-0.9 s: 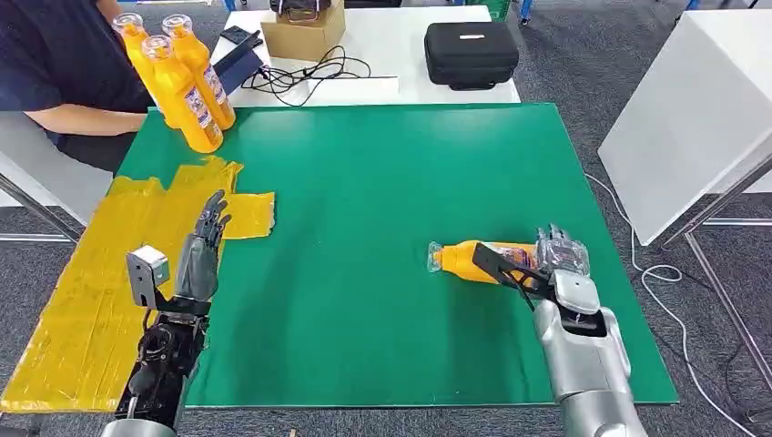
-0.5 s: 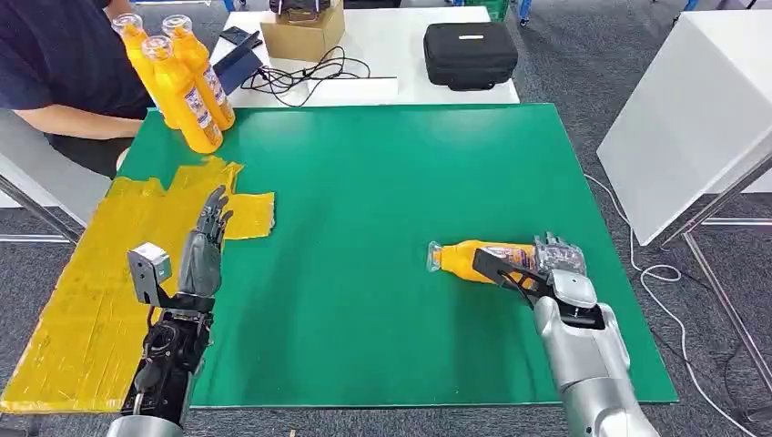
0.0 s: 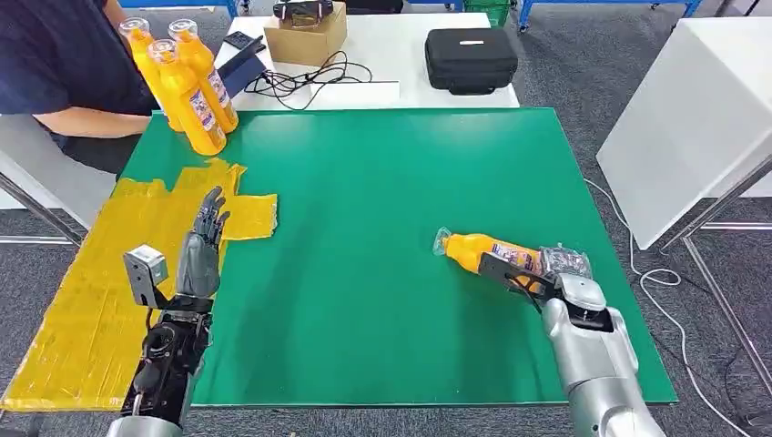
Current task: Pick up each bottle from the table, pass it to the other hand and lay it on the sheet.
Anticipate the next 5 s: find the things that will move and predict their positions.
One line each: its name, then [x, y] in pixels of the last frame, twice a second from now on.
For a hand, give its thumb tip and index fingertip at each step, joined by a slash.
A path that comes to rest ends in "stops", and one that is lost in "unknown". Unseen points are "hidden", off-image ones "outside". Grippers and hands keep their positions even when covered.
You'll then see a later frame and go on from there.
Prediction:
orange juice bottle: [501, 260] [462, 260] [405, 220] [347, 181] [293, 209] [262, 224] [242, 240] [239, 254] [238, 258] [222, 251] [209, 247]
left robot hand: [227, 214]/[218, 188] [223, 215]/[212, 191] [245, 221]/[230, 187] [268, 227]/[249, 182] [291, 225]/[265, 193] [278, 233]/[258, 188] [267, 247]/[252, 199] [260, 265]/[250, 227] [259, 266]/[246, 227] [246, 262]/[223, 222] [233, 258]/[210, 219]
right robot hand: [525, 279]/[542, 251] [491, 291]/[503, 251] [429, 259]/[446, 215] [368, 227]/[390, 179] [316, 254]/[338, 210] [293, 267]/[313, 222] [279, 282]/[296, 236] [276, 298]/[291, 247] [268, 302]/[278, 231] [300, 255]/[305, 193] [337, 219]/[336, 166]

